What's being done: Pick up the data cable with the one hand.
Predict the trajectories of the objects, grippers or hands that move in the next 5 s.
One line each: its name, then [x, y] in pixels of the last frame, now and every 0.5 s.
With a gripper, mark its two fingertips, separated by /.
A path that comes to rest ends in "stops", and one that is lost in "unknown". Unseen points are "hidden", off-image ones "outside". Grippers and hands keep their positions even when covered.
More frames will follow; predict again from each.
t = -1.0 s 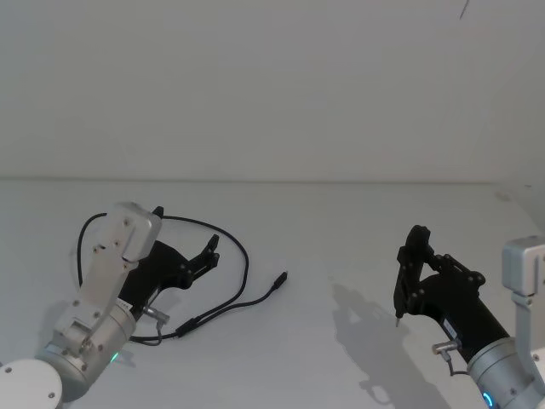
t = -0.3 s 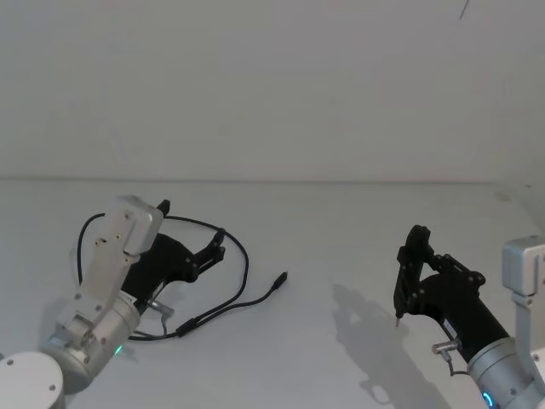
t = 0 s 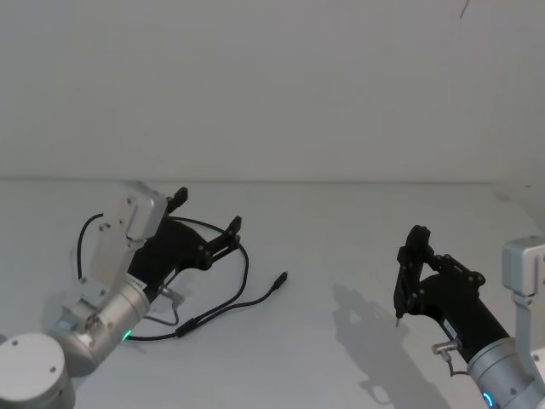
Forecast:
robot's left gripper: [188, 188]/[241, 218] [227, 170]/[274, 203] [248, 172]/[290, 208] [243, 191]/[282, 229] [234, 227]/[269, 270] [227, 253]/[258, 299] [219, 267]/[248, 312] [217, 277]/[245, 322] [218, 289]/[243, 335] [221, 299]/[245, 344] [222, 301]/[244, 344]

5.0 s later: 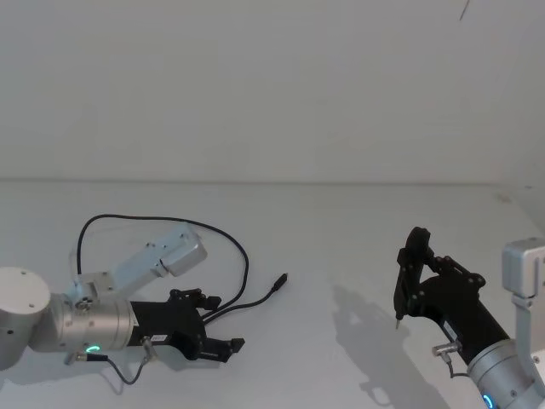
black data cable: [180, 281] [180, 281] [182, 282] [191, 281] [200, 280] [208, 284] [211, 289] stops
black screwdriver: [406, 275] [406, 275] [406, 275] [406, 274] [406, 274] [399, 256] [375, 214] [370, 201] [369, 196] stops
robot's left gripper: [222, 301]/[244, 344] [235, 303]/[246, 326] [243, 308]/[244, 311] [246, 288]/[248, 291] [255, 278]/[257, 281] [262, 288]/[264, 291] [265, 293]/[267, 297] stops
robot's right gripper: [404, 249]/[421, 245] [404, 249]/[421, 245] [404, 249]/[421, 245] [404, 249]/[421, 245] [404, 249]/[421, 245] [398, 231]/[414, 227] [377, 180]/[395, 179] [369, 165]/[386, 164] [370, 163]/[388, 162] [372, 163]/[390, 162] [367, 167]/[384, 165]

